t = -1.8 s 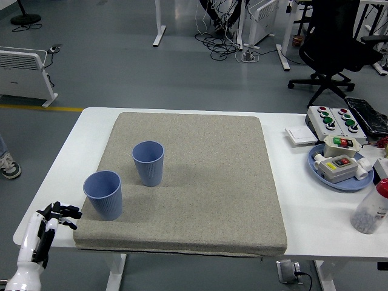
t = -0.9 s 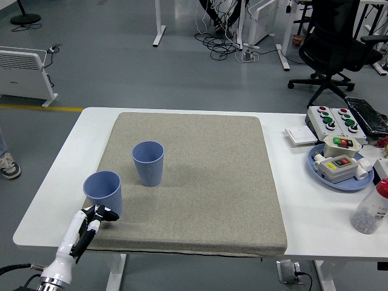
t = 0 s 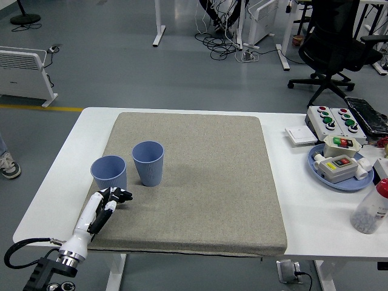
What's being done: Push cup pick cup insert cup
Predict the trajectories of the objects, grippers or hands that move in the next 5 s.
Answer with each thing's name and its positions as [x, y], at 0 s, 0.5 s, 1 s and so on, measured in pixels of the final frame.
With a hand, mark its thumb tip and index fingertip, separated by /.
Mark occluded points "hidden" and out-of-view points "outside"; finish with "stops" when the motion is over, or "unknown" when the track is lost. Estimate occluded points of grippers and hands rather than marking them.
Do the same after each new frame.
blue ribbed cup: [110, 179] [110, 169] [109, 162] stops
blue ribbed cup: [149, 163] [149, 163] [149, 163] [149, 163] [149, 163] [149, 163] [149, 163] [149, 163] [148, 163] [147, 163] [154, 154]
white and black robot hand: [118, 189]/[125, 194] [124, 176]/[130, 180] [125, 171]/[130, 175] [125, 169]/[129, 173] [134, 154]/[136, 155] [152, 150]/[152, 135] [169, 161]/[169, 122] [163, 169]/[166, 129] [154, 173]/[157, 139] [151, 174]/[154, 141] [157, 164]/[160, 130]

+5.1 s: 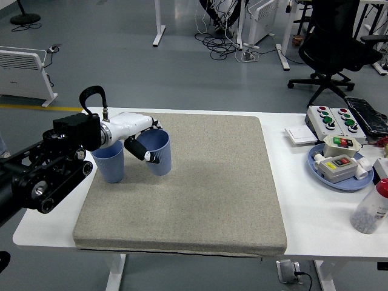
blue ribbed cup: [155, 152] [127, 108] [103, 112] [97, 119] [95, 125] [97, 131] [102, 139] [106, 147] [107, 154] stops
white and black robot hand: [159, 161]/[161, 128] [132, 118]/[130, 81] [109, 121]/[105, 86] [103, 128]/[100, 93] [101, 133]/[98, 100] [103, 139]/[100, 105] [107, 146]/[105, 114] [111, 150]/[110, 116] [113, 123]/[105, 93] [69, 61]/[63, 59] [32, 126]/[42, 108]

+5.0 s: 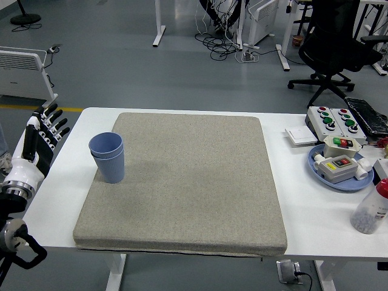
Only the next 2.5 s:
white and black robot hand: [32, 126]/[42, 108] [25, 179]/[36, 160] [30, 184]/[42, 165] [34, 183]/[45, 164] [34, 180]/[45, 161] [32, 176]/[43, 157]

